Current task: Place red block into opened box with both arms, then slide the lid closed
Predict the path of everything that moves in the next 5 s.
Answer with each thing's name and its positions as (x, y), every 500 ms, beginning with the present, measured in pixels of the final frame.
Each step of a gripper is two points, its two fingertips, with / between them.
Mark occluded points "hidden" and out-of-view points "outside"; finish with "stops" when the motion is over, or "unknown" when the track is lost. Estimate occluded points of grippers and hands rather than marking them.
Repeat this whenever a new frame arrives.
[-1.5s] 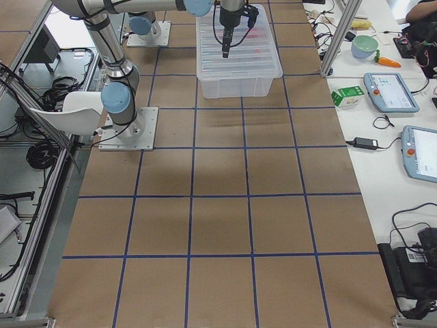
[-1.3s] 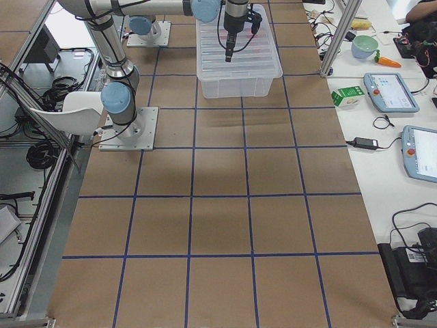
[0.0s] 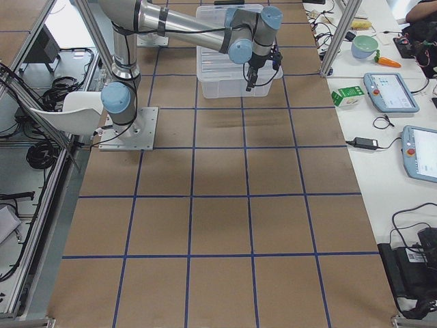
clear plastic box lid: (236, 41) (236, 43) (236, 46) (237, 51) (238, 55) (238, 58) (238, 61) (238, 64) stops
robot's left gripper: outside outside outside outside outside/(237, 6) (235, 7)/(237, 13) (236, 11)/(240, 16) (238, 13)/(240, 15) outside outside outside
robot's right gripper: (249, 77)/(248, 90) (248, 80)/(247, 93) (248, 83)/(248, 96) (250, 88)/(249, 103) (251, 95)/(250, 110) (251, 99)/(251, 114) (251, 102)/(252, 117) (250, 106)/(251, 121) (250, 106)/(251, 121) (250, 101)/(250, 116) (243, 88)/(243, 104)

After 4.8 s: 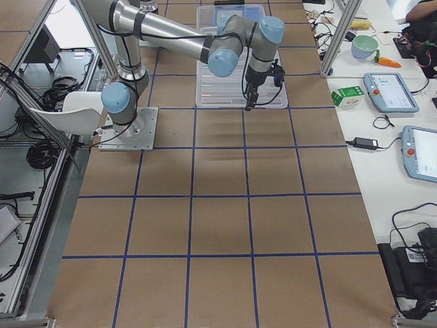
robot's left gripper: outside outside (238, 14)/(237, 17) (235, 24)/(235, 26) (237, 19)/(237, 26) (241, 6)/(241, 14) outside outside stops
robot's right gripper: (247, 95)/(247, 111) (236, 79)/(235, 94) (231, 74)/(231, 89) (229, 73)/(229, 88) (229, 73)/(228, 88) (229, 73)/(228, 88) (228, 74)/(228, 89) (229, 82)/(230, 98) (238, 95)/(240, 112) (244, 109)/(246, 125) (243, 113)/(245, 130)

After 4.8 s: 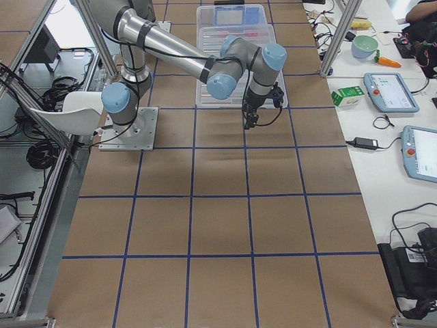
clear plastic box lid: (239, 65) (239, 65) (239, 64) (240, 64) (240, 61) (240, 58) (240, 56) (240, 53) (240, 51) stops
robot's right gripper: (244, 112)/(246, 129) (242, 114)/(243, 130) (242, 111)/(243, 128) (243, 109)/(243, 125) (244, 106)/(244, 122) (243, 102)/(244, 118) (243, 100)/(244, 116) (241, 98)/(243, 113) (238, 94)/(240, 110) (236, 93)/(238, 108) (234, 90)/(237, 105)

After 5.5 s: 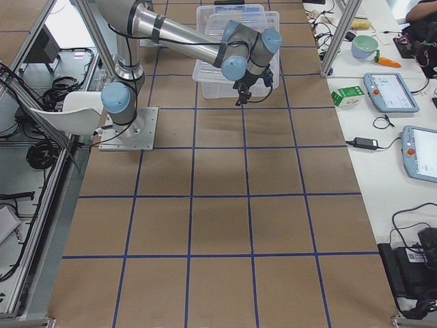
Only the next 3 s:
robot's right gripper: (234, 89)/(237, 105) (234, 89)/(236, 104) (233, 86)/(236, 101) (234, 78)/(238, 93) (227, 58)/(226, 72) (219, 42)/(215, 56) (218, 42)/(213, 55)

